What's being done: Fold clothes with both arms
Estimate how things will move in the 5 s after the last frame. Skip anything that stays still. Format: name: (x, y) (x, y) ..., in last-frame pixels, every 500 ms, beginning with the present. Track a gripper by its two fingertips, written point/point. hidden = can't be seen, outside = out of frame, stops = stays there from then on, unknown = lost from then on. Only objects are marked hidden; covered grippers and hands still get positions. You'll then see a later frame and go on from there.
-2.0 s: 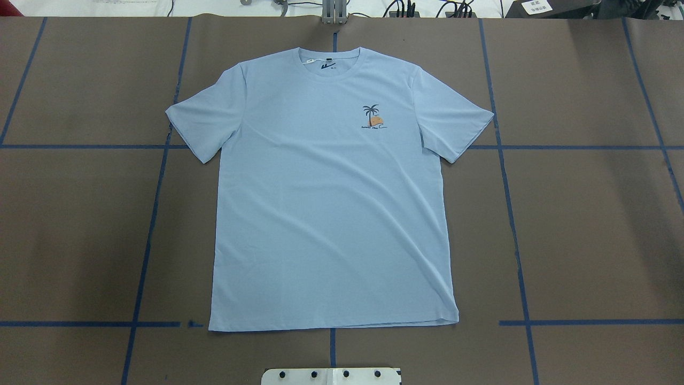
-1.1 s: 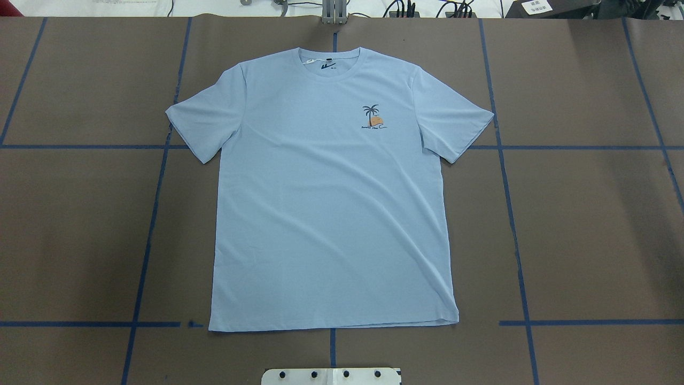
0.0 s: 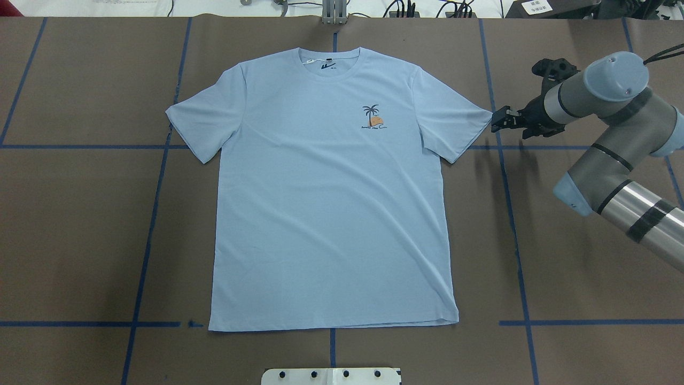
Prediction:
robot's left gripper: outside outside outside outside outside outside outside (91, 119)/(125, 118) (142, 109)/(176, 104) (155, 113)/(184, 109) (164, 121)/(188, 118)
robot's right gripper: (493, 129)/(522, 135) (484, 129)/(509, 133) (479, 120)/(500, 123) (487, 119)/(487, 119) (420, 110)/(420, 110) (375, 109)/(377, 109) (364, 125)/(390, 130) (400, 149)/(439, 159) (426, 141)/(464, 153) (439, 137)/(477, 151) (439, 137)/(477, 150)

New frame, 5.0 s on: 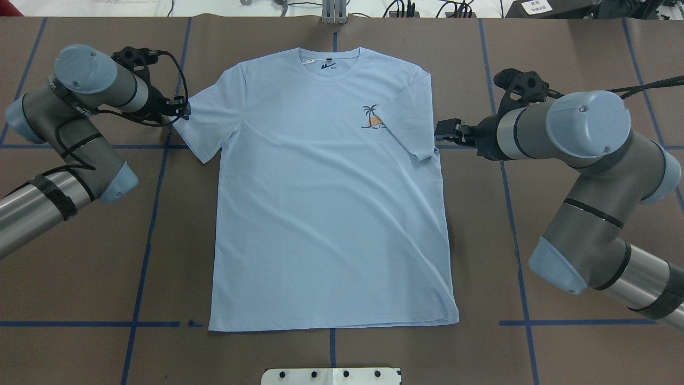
robot's left gripper: (164, 121)/(188, 118) (185, 114)/(190, 113) (209, 102)/(210, 101) (266, 111)/(267, 111) (287, 136)/(312, 120) (258, 183)/(292, 163) (251, 194)/(286, 174) (251, 197)/(286, 177) (253, 205)/(287, 184) (235, 277)/(273, 256) (203, 329)/(245, 312)
robot's right gripper: (439, 137)/(477, 150) (441, 138)/(479, 151) (444, 138)/(481, 152) (445, 138)/(482, 151) (443, 144)/(481, 158) (435, 226)/(472, 244) (435, 294)/(469, 313) (439, 310)/(469, 326) (451, 316)/(453, 316) (460, 316)/(461, 316) (461, 317)/(461, 317)

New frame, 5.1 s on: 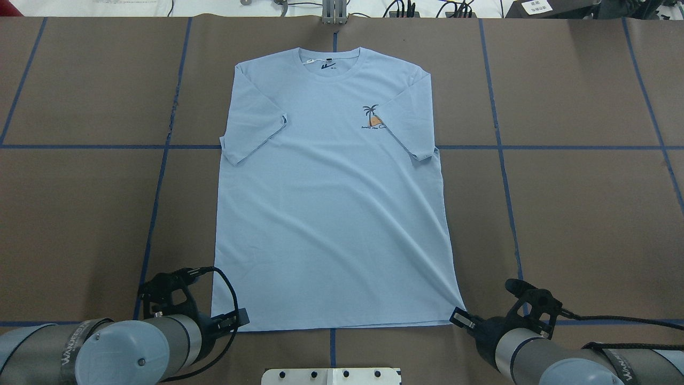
light blue t-shirt: (332, 195) (332, 195) (332, 195) (332, 195) (334, 196) (339, 202) (343, 208) (347, 206) (346, 161) (344, 145) (341, 137)
robot's left gripper: (201, 334)/(241, 318) (202, 334)/(236, 321) (204, 333)/(234, 322) (205, 331)/(230, 322) (206, 330)/(228, 322) (227, 326)/(227, 326) (236, 330)/(236, 330) (225, 304)/(225, 303) (236, 175)/(237, 175) (239, 107)/(240, 107) (233, 90)/(233, 90)
robot's right gripper: (461, 316)/(461, 317) (461, 316)/(462, 316) (461, 315)/(462, 316) (461, 315)/(462, 316) (462, 315)/(462, 316) (462, 315)/(463, 316) (482, 330)/(483, 331) (488, 302)/(489, 302) (459, 179)/(460, 179) (449, 101)/(450, 101) (440, 84)/(441, 84)

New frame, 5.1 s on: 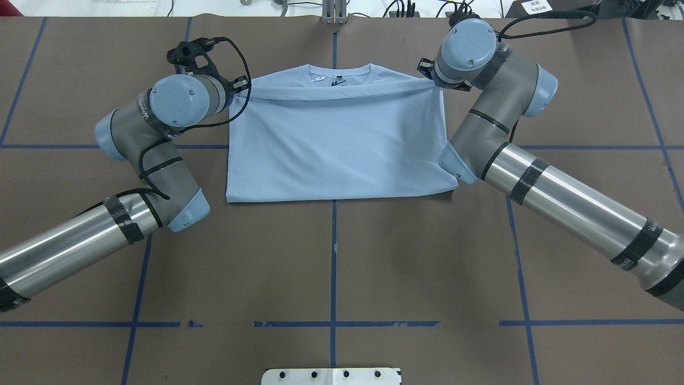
light blue t-shirt: (340, 136) (341, 135) (342, 135) (344, 135) (344, 135) (344, 135) (344, 135) (346, 137) (360, 150) (396, 215) (419, 258)
robot's left gripper: (232, 90)/(233, 90) (234, 89)/(238, 87) (240, 82)/(250, 78) (239, 82)/(251, 77) (237, 87)/(248, 82) (236, 89)/(248, 84) (234, 90)/(246, 85) (233, 91)/(244, 86) (234, 92)/(245, 87) (239, 119)/(252, 112) (259, 172)/(276, 160)
robot's right gripper: (439, 83)/(440, 83) (437, 81)/(438, 82) (449, 94)/(449, 94) (438, 98)/(452, 104) (441, 166)/(468, 184) (439, 189)/(464, 207) (447, 187)/(460, 196) (460, 191)/(460, 191) (475, 217)/(476, 217) (492, 353)/(493, 353) outside

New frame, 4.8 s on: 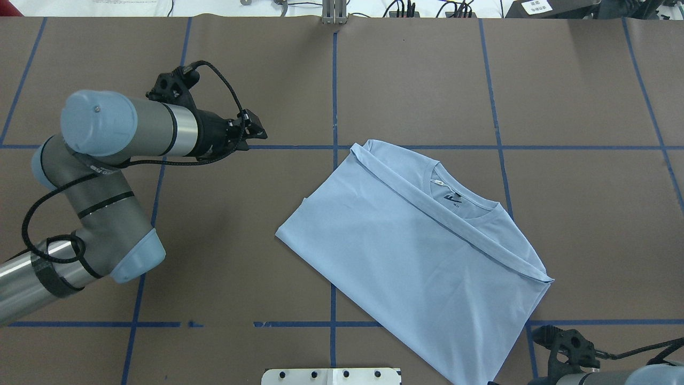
light blue t-shirt: (419, 258) (419, 258) (419, 258) (419, 258) (419, 257) (382, 237) (341, 197) (325, 175) stops
robot's left gripper: (249, 147)/(266, 135) (271, 221)/(289, 209) (279, 251)/(297, 240) (281, 248)/(296, 239) (287, 234)/(287, 234) (262, 177)/(262, 177) (264, 93)/(264, 93) (261, 65)/(270, 61) (241, 87)/(258, 78) (239, 96)/(256, 87) (242, 100)/(259, 91)
robot's right gripper: outside (469, 338)/(508, 360) (474, 296)/(513, 322) (476, 294)/(515, 320) (476, 294)/(515, 320) (474, 292)/(513, 318) (465, 285)/(502, 311) (444, 273)/(480, 299) (391, 261)/(431, 272) (360, 257)/(400, 253) (381, 255)/(420, 246)

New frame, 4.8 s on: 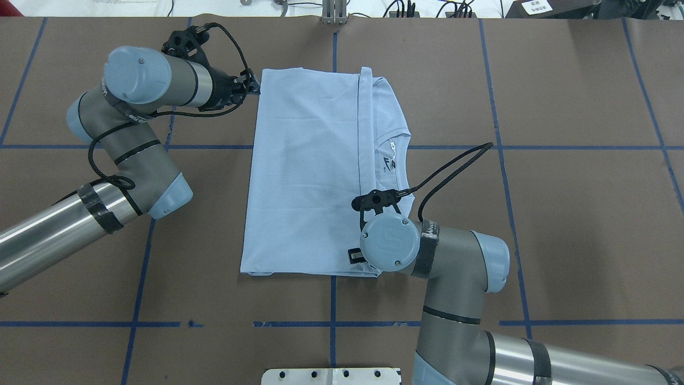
robot's left gripper: (242, 99)/(258, 91) (243, 100)/(260, 92) (246, 99)/(263, 90) (245, 102)/(262, 93) (244, 102)/(261, 94) (243, 104)/(260, 95) (242, 105)/(258, 96) (241, 105)/(258, 96) (241, 105)/(258, 96) (241, 105)/(258, 97) (238, 118)/(255, 108)
robot's right gripper: (366, 256)/(405, 248) (440, 258)/(480, 245) (428, 235)/(469, 225) (385, 234)/(426, 249) (367, 236)/(396, 263) (368, 237)/(392, 261) (369, 238)/(392, 262) (370, 241)/(392, 264) (374, 247)/(389, 262) (380, 255)/(381, 256) (390, 260)/(391, 262)

